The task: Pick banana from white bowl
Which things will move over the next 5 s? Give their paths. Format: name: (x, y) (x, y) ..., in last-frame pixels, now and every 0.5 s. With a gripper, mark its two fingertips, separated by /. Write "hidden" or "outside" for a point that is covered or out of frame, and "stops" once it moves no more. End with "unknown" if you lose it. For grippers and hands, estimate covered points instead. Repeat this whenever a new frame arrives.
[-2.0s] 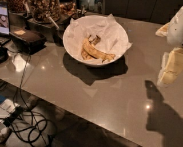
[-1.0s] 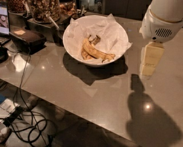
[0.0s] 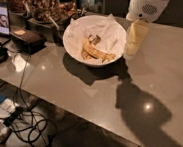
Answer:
robot gripper: (128, 59)/(127, 52) (122, 57)/(122, 50) (106, 57)/(108, 50) (102, 55)/(105, 48) (96, 54)/(101, 47) (91, 54)/(97, 47) (90, 54)/(97, 47) (92, 57)/(100, 49) (94, 57)/(101, 49) (95, 57)/(101, 50) (96, 58)/(102, 50)

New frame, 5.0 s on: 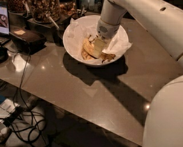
spotted yellow banana: (96, 51) (96, 51) (96, 51) (96, 51) (96, 51) (97, 50) (97, 47) (99, 45) (101, 44) stops
robot gripper: (96, 58)/(102, 50) (96, 58)/(102, 51) (96, 58)/(102, 52) (96, 58)/(100, 53) (97, 58)/(100, 53) (97, 57)/(100, 52) (98, 56)/(102, 49) (101, 54)/(104, 48) (103, 54)/(106, 47) stops

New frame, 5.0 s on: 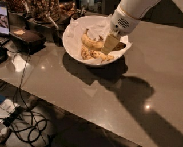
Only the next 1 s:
spotted yellow banana: (102, 44) (102, 52) (102, 63)
robot gripper: (104, 54)/(107, 47) (104, 63)/(108, 56) (104, 76)/(108, 68)

